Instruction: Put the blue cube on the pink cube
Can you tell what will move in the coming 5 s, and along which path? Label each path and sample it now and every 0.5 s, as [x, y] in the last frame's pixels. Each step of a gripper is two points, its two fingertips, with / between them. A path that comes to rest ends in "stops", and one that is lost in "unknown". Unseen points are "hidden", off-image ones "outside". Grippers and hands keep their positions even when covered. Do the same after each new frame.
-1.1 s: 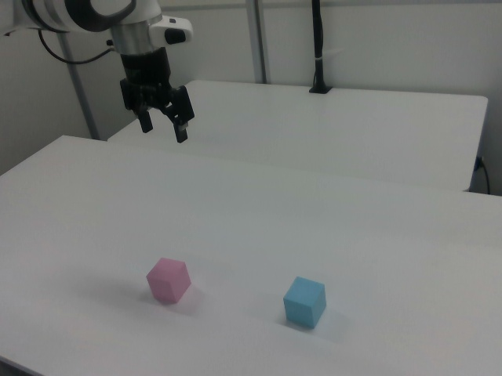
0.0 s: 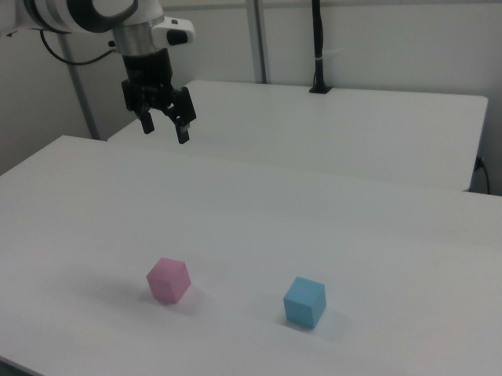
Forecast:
blue cube: [305, 302] [305, 302] [305, 302] [305, 302] [305, 302] [305, 302] [305, 302] [264, 282] [202, 251] [141, 222] [150, 236]
gripper: [183, 142]/[151, 133] [183, 143]/[151, 135] [220, 154]/[185, 147] [290, 205]/[246, 195] [326, 262]/[282, 252] [321, 296]/[279, 284] [325, 312]/[284, 300] [302, 297]/[277, 288] [220, 230]/[194, 225] [150, 228]/[126, 222] [163, 253]/[142, 247]

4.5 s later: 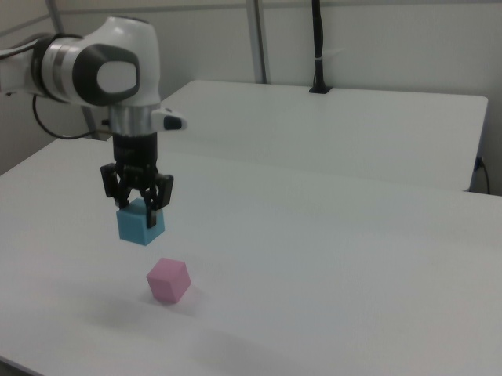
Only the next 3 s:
blue cube: [141, 222] [150, 236] [158, 249] [162, 256] stops
gripper: [150, 227]/[126, 221] [162, 253]/[142, 247] [167, 259]/[146, 253] [175, 257]/[142, 248] [179, 231]/[146, 222] [182, 172]/[154, 160] [202, 156]/[170, 148]

